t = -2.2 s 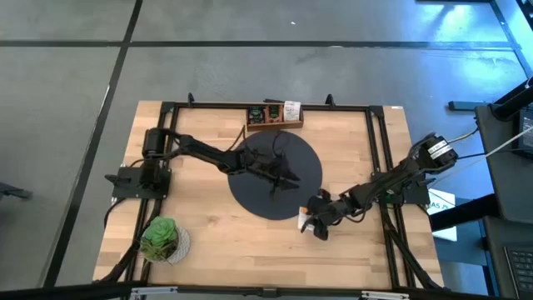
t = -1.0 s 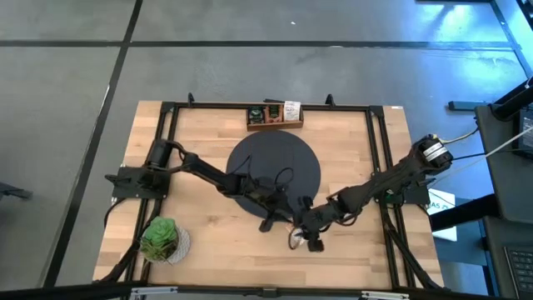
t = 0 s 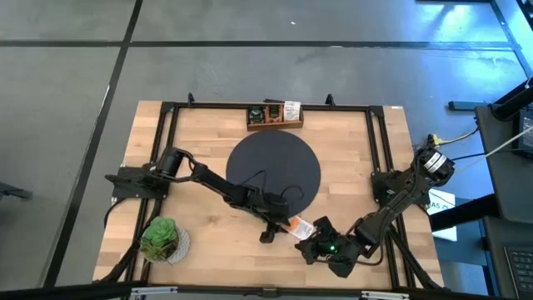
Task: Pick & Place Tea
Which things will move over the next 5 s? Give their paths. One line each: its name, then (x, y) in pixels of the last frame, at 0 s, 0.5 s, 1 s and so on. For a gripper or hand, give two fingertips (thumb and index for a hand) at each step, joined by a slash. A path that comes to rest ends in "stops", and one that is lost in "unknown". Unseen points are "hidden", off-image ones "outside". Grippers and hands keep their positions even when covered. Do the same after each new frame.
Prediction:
robot's right gripper: (295, 245)/(300, 242) (302, 240)/(308, 240) (309, 242)/(316, 243) (308, 237)/(315, 238) (307, 237)/(314, 238) (306, 236)/(313, 237) (305, 234)/(311, 235) (304, 234)/(306, 235) (303, 237)/(305, 237) (299, 237)/(306, 238) (291, 238)/(299, 240)

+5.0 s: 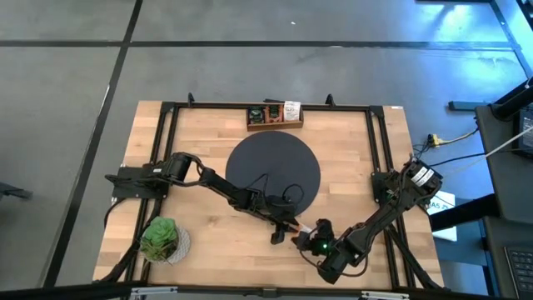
white and orange tea packet: (303, 232) (303, 232) (304, 232) (304, 232) (309, 231) (302, 195) (295, 125) (294, 99) (292, 105) (290, 112) (290, 116)
human hand: outside outside outside outside outside outside outside outside (343, 276)/(344, 265) (328, 273)/(323, 263) (323, 275)/(319, 266)
robot's left gripper: (296, 227)/(295, 233) (296, 227)/(295, 233) (296, 227)/(295, 233) (296, 227)/(295, 233) (299, 221)/(298, 227) (293, 196)/(289, 202) (271, 150)/(270, 157) (267, 125)/(268, 131) stops
robot's right gripper: (291, 238)/(299, 240) (297, 236)/(306, 238) (298, 237)/(306, 239) (303, 236)/(305, 237) (308, 240)/(308, 240) (305, 203)/(305, 203) (296, 129)/(296, 129) (301, 90)/(301, 90) (302, 104)/(302, 104) (298, 109)/(298, 109) (298, 115)/(298, 115)

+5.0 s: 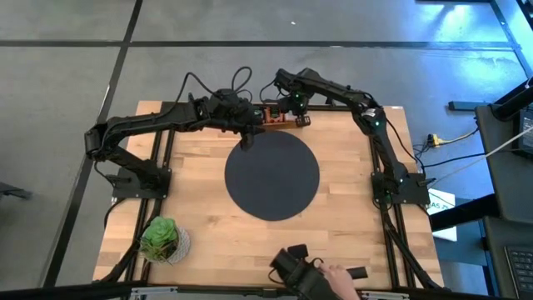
robot's left gripper: (263, 124)/(264, 130) (263, 125)/(265, 131) (262, 125)/(264, 131) (255, 122)/(257, 128) (220, 122)/(222, 126) (207, 138)/(208, 142) stops
robot's right gripper: (298, 115)/(298, 115) (298, 119)/(297, 118) (301, 120)/(300, 114) (292, 117)/(292, 112) (310, 118)/(312, 114) (323, 141)/(324, 136) (324, 149)/(325, 144) (326, 153)/(327, 148) (332, 152)/(333, 147) (334, 159)/(335, 154) (331, 163)/(333, 157)

